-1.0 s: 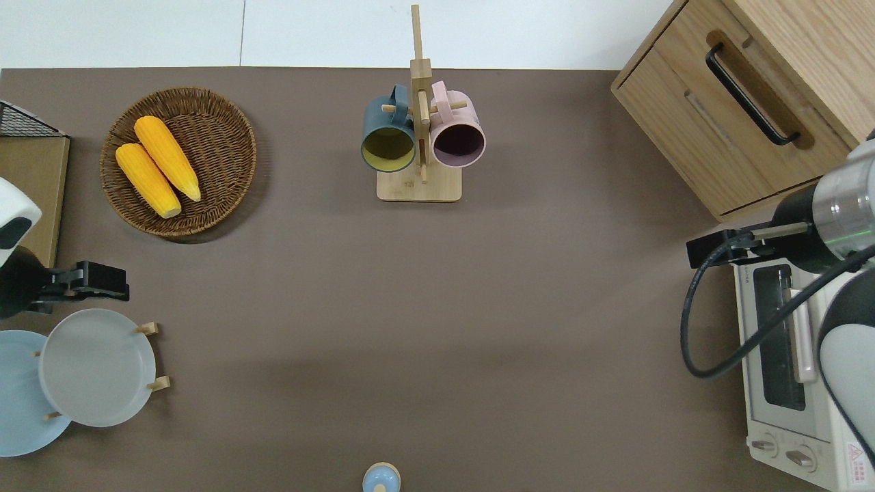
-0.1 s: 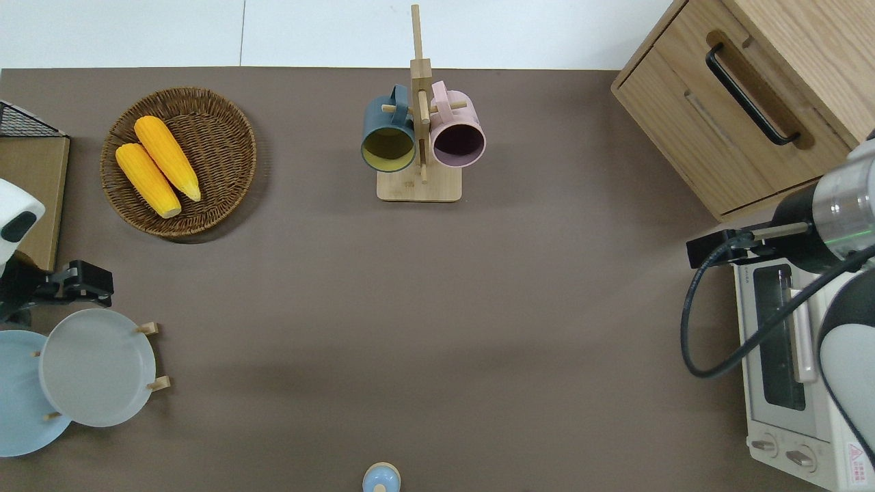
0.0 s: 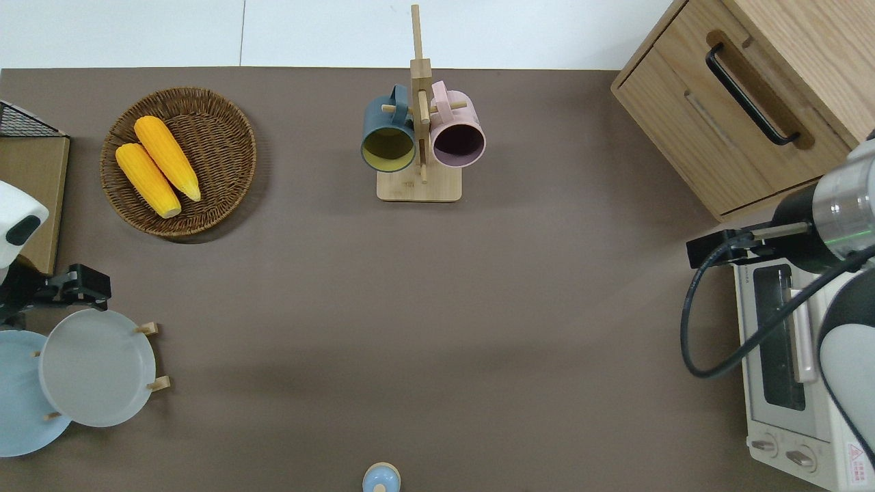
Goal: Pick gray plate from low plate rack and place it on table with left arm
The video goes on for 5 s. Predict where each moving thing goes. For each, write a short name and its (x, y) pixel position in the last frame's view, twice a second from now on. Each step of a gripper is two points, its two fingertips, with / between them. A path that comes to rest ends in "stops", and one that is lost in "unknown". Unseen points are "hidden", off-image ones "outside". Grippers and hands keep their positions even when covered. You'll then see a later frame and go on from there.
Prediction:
gray plate: (97, 368) (97, 368) (97, 368) (97, 368) (96, 366) (80, 362) (139, 353) (198, 351) (241, 354) (260, 351) (272, 350)
left gripper: (107, 307)/(111, 294) (90, 342)/(104, 330) (97, 368)/(113, 354) (78, 375)/(98, 360) (68, 372)/(86, 361) (49, 371)/(68, 356) (104, 363)/(110, 351) (164, 363)/(165, 351) (211, 367)/(213, 354) (225, 358)/(227, 346) (211, 323)/(212, 310)

